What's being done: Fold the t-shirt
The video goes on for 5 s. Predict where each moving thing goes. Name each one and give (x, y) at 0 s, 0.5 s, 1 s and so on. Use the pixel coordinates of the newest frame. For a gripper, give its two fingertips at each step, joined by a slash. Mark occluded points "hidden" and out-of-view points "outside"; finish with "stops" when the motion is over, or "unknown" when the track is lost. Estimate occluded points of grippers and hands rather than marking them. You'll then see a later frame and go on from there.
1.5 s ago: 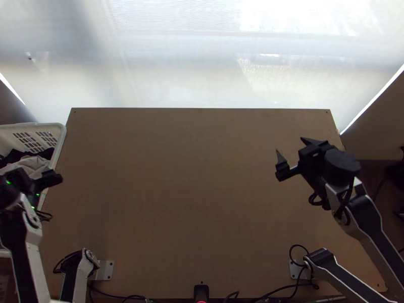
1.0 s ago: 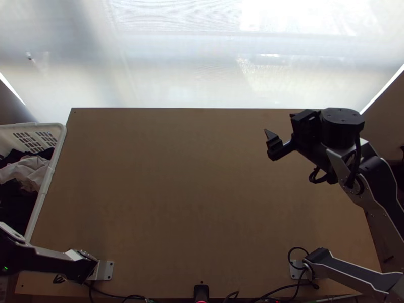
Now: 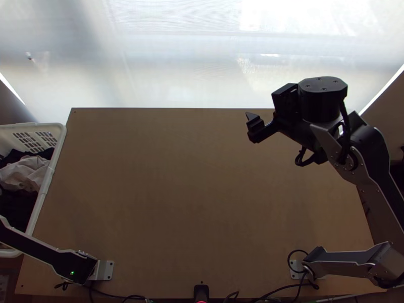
black t-shirt: (14, 210) (33, 196) (51, 183) (85, 174) (178, 185) (199, 194) stops
robot's left gripper: outside/(9, 203) (7, 202)/(7, 202) (27, 155)/(27, 155) (148, 151)/(148, 151) (268, 180)/(268, 180) (263, 177)/(277, 199) (183, 170)/(198, 186) (154, 169)/(168, 184) (142, 159)/(158, 174) stops
robot's right gripper: (241, 115)/(269, 97) (238, 111)/(267, 93) (242, 112)/(270, 95) (272, 125)/(300, 112) (335, 151)/(370, 147) (332, 172)/(365, 173) (291, 189)/(316, 185) (277, 205)/(299, 199) (272, 211)/(290, 205) (254, 209)/(270, 197) (231, 197)/(242, 183)

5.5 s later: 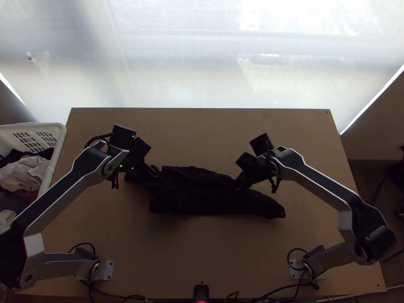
black t-shirt: (199, 194) (200, 193) (197, 196) (189, 173) (172, 155) (174, 156) (194, 173) (212, 187) (210, 188) stops
robot's left gripper: (142, 157)/(158, 171) (164, 161)/(176, 178) (180, 191)/(183, 196) (148, 139)/(149, 140) (96, 99)/(98, 101) (96, 104)/(99, 107) (142, 123)/(159, 147) (140, 152)/(154, 176) (139, 160)/(153, 181) (145, 174)/(155, 195) (141, 172)/(151, 192)
robot's right gripper: (232, 185)/(232, 184) (230, 195)/(230, 195) (237, 208)/(237, 207) (238, 180)/(238, 180) (223, 139)/(223, 139) (211, 147)/(211, 147) (253, 161)/(253, 161) (289, 186)/(289, 186) (294, 195)/(312, 185) (268, 202)/(284, 187) (250, 194)/(261, 181)

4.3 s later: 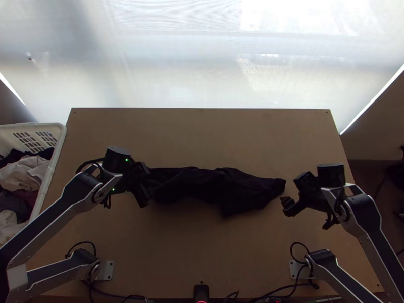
black t-shirt: (208, 188) (207, 188) (207, 188) (206, 188) (205, 187) (203, 185) (201, 191) (197, 202) (196, 208) (191, 208) (187, 187)
robot's left gripper: (145, 171)/(156, 191) (143, 173)/(153, 194) (140, 173)/(151, 193) (148, 184)/(157, 205) (159, 192)/(164, 205) (150, 183)/(151, 184) (116, 180)/(116, 180) (113, 187)/(113, 188) (147, 174)/(147, 174) (112, 167)/(112, 167) (115, 142)/(115, 142)
robot's right gripper: (279, 200)/(296, 186) (254, 199)/(267, 184) (252, 187)/(255, 183) (257, 185)/(258, 184) (263, 183)/(263, 182) (266, 184)/(266, 183) (272, 189)/(272, 188) (262, 213)/(262, 213) (248, 215)/(248, 215) (270, 197)/(270, 197) (271, 156)/(271, 155)

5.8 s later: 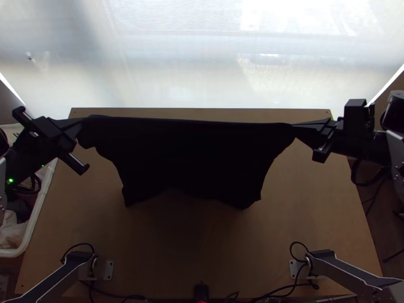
black t-shirt: (187, 158) (192, 163) (194, 169) (195, 174) stops
robot's left gripper: (88, 119)/(88, 119) (93, 125)/(93, 125) (100, 140)/(100, 140) (132, 138)/(132, 138) (156, 149)/(156, 149) (158, 147)/(158, 147) (157, 144)/(157, 144) (154, 144)/(154, 144) (152, 145)/(152, 145) stops
robot's right gripper: (284, 126)/(284, 126) (284, 137)/(284, 136) (278, 149)/(279, 149) (260, 140)/(260, 140) (247, 152)/(251, 151) (250, 152)/(263, 150) (252, 172)/(267, 158) (254, 175)/(264, 156) (252, 173)/(257, 155) (245, 174)/(249, 159) (243, 166)/(246, 153)

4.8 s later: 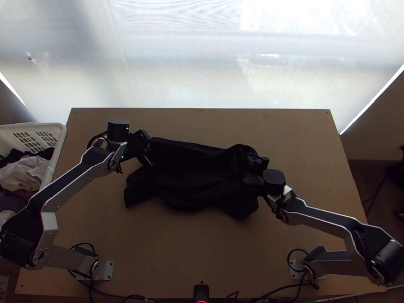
black t-shirt: (194, 177) (193, 175) (190, 179) (187, 183) (184, 189) (174, 198) (165, 206) (167, 199) (176, 190) (184, 189) (227, 192)
robot's left gripper: (151, 144)/(151, 144) (149, 142)/(149, 142) (139, 142)/(139, 142) (113, 160)/(113, 160) (81, 172)/(81, 172) (42, 177)/(42, 177) (21, 177)/(21, 177) (38, 143)/(38, 143) (57, 129)/(57, 129) (50, 107)/(50, 107) (95, 148)/(95, 148)
robot's right gripper: (243, 171)/(246, 156) (244, 158)/(244, 155) (243, 149)/(244, 149) (245, 167)/(245, 166) (264, 174)/(265, 173) (292, 185)/(292, 184) (305, 193)/(306, 192) (306, 194)/(306, 193) (305, 184)/(305, 183) (333, 174)/(334, 173) (345, 147)/(346, 146)

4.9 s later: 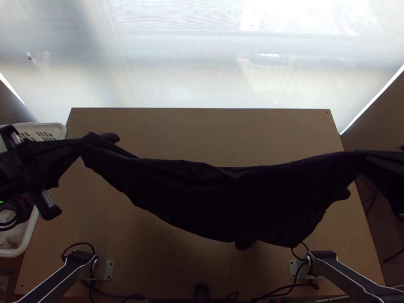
black t-shirt: (227, 193) (224, 190) (220, 183) (211, 166) (213, 166) (211, 166) (207, 161) (204, 157) (199, 155) (200, 158) (200, 160)
robot's left gripper: (91, 139)/(91, 139) (104, 178)/(104, 178) (119, 153)/(119, 153) (131, 118)/(131, 118) (149, 115)/(149, 115) (155, 112)/(155, 112) (149, 107)/(149, 107) (138, 108)/(138, 108) (133, 105)/(133, 105) (150, 110)/(150, 110) (150, 116)/(150, 116)
robot's right gripper: (346, 152)/(346, 151) (334, 131)/(335, 130) (309, 112)/(309, 111) (284, 98)/(284, 98) (267, 100)/(267, 100) (256, 104)/(257, 104) (256, 102)/(256, 102) (256, 102)/(256, 102) (251, 103)/(252, 102) (238, 109)/(239, 109) (242, 114)/(242, 114)

